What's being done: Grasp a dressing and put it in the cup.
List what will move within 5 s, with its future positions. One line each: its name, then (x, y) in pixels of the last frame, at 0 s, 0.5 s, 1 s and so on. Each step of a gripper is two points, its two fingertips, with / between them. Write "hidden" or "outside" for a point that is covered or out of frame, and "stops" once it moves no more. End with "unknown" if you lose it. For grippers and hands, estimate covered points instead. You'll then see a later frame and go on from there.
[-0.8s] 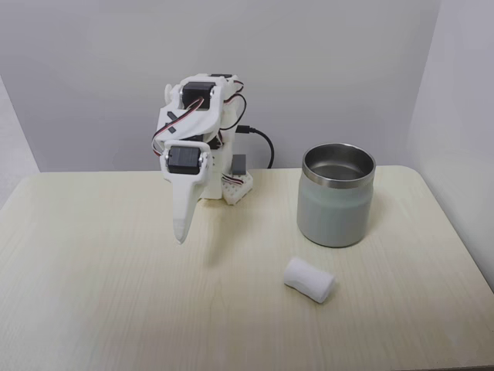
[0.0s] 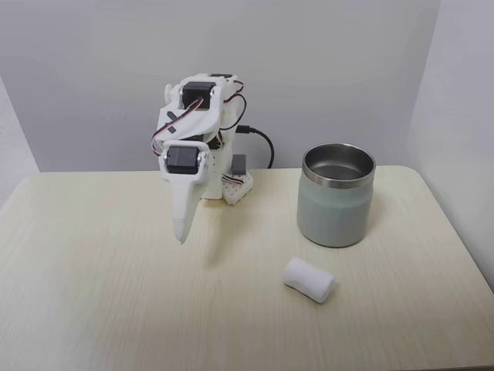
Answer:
white gauze dressing roll: (310, 280) (310, 280) (310, 280) (310, 280) (310, 280) (310, 280) (310, 282) (309, 286) (306, 290) (321, 234) (313, 164)
white robot gripper: (181, 243)/(179, 239) (173, 189)/(171, 186) (164, 134)/(162, 132) (225, 148)/(245, 144) (250, 191)/(283, 185) (272, 234)/(313, 228) (285, 273)/(327, 263) (291, 294)/(328, 283) (294, 300)/(321, 292) (310, 245)/(336, 238) (303, 179)/(327, 171)

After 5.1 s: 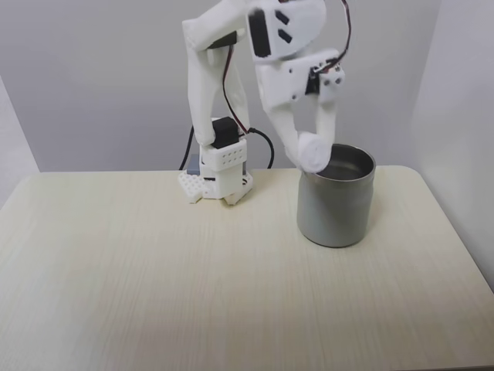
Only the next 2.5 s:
white gauze dressing roll: (310, 150) (325, 142) (339, 134) (341, 141) (341, 159) hidden
white robot gripper: (300, 166)/(324, 158) (316, 158)/(338, 148) (332, 149)/(352, 139) (335, 155)/(354, 145) (333, 155)/(361, 143) (330, 158)/(367, 140)

